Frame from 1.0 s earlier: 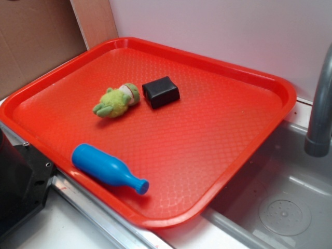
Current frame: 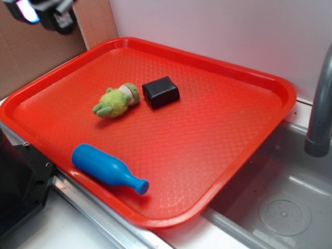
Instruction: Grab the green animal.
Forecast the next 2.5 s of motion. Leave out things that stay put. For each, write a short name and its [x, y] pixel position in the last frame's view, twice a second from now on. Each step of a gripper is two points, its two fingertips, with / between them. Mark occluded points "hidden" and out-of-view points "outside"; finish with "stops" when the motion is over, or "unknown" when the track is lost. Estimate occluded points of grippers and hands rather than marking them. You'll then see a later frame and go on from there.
green plush animal: [117, 101] [117, 101] [117, 100] [118, 99] [109, 85] [90, 53]
robot's right gripper: [35, 21]/[63, 28] [69, 56]/[98, 64] [95, 87]/[121, 98] [106, 101]/[129, 112] [109, 102]/[124, 109] [88, 64]/[106, 70]

